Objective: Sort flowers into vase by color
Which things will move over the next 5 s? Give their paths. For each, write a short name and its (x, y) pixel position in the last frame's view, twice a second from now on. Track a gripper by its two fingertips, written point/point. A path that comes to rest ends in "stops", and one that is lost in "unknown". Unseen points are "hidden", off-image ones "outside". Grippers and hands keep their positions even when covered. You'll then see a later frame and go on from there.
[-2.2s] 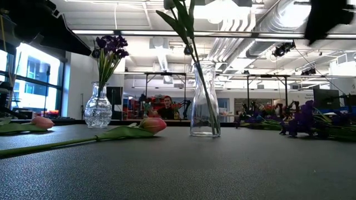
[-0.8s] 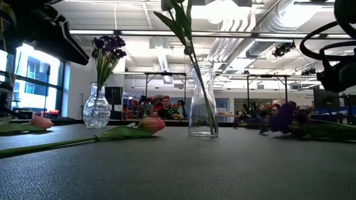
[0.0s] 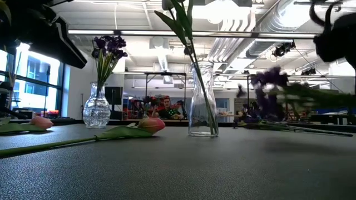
purple flower bunch: (293, 96) (308, 43) hidden (179, 8) (179, 11) (179, 16) (175, 20) (171, 24) (131, 23) (97, 23) (87, 26)
left gripper: (82, 68)/(87, 62) (96, 39)/(99, 35) outside outside outside outside outside outside outside (104, 18)/(101, 15) (93, 34)/(91, 32)

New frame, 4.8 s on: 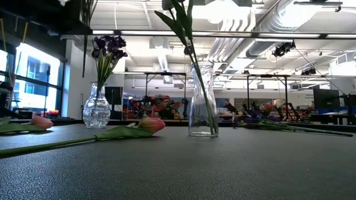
purple flower bunch: (86, 25) (89, 29) (91, 36) (89, 43) (85, 45) (86, 44) (87, 45) (87, 46) (86, 46) stops
left gripper: (92, 32)/(90, 30) (96, 41)/(93, 39) (98, 56)/(96, 53) (99, 66)/(96, 63) (99, 61)/(93, 59) (98, 50)/(89, 47) (99, 49)/(89, 46) (99, 53)/(89, 49) (97, 61)/(89, 58) (89, 44)/(80, 46) (91, 39)/(81, 38)

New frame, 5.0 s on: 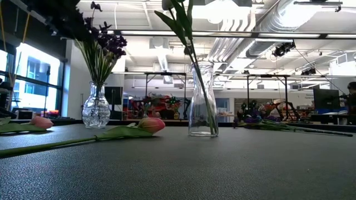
pink tulip: (28, 125) (28, 125) (28, 125) (28, 125) (28, 125) (28, 125) (28, 125) (28, 125) (27, 124) (37, 121) (69, 101)
left gripper: (91, 39)/(81, 38) (95, 41)/(85, 40) (99, 43)/(88, 43) (99, 46)/(88, 47) (87, 38)/(78, 37) outside outside outside outside (17, 133)/(22, 129) (57, 110)/(60, 105)
right gripper: outside outside outside outside outside outside outside (229, 6)/(252, 16) outside outside (279, 7)/(282, 9)

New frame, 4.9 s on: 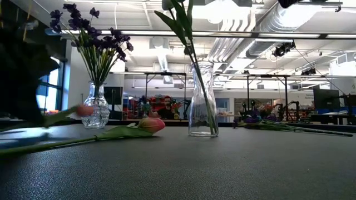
pink tulip: (57, 117) (118, 37) (92, 38) (114, 37) (137, 37) (155, 36) (170, 35) (195, 28) (202, 33) (204, 40) (202, 46)
left gripper: (43, 126)/(47, 121) (112, 46)/(113, 41) outside outside outside outside outside outside outside outside outside
right gripper: (282, 6)/(285, 8) (265, 10)/(269, 13) (246, 5)/(249, 7) outside outside outside outside outside outside outside (193, 16)/(196, 20)

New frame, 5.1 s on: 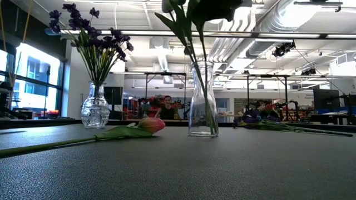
purple flower bunch: (274, 124) (274, 124) (274, 124) (274, 124) (274, 124) (274, 124) (274, 124) (269, 124) (255, 95) (247, 33) (281, 5)
right gripper: (193, 16)/(196, 20) (204, 2)/(212, 4) (240, 26)/(244, 18) (276, 89)/(283, 94) (268, 86)/(274, 92) (273, 107)/(283, 107) (281, 129)/(291, 125) (278, 132)/(281, 131) (266, 97)/(269, 97) (245, 29)/(248, 32) outside

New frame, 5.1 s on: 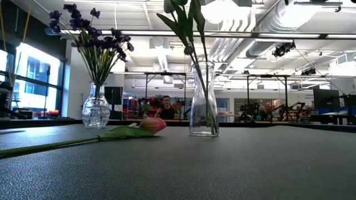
purple flower bunch: (286, 3) (269, 7) (251, 9) (227, 12) (213, 16) (186, 17) (122, 18) (102, 22) (106, 24) (106, 32) (105, 39)
left gripper: outside outside outside outside outside outside outside (111, 26)/(108, 24) (114, 28)/(112, 25) (110, 48)/(108, 45) (104, 57)/(102, 53)

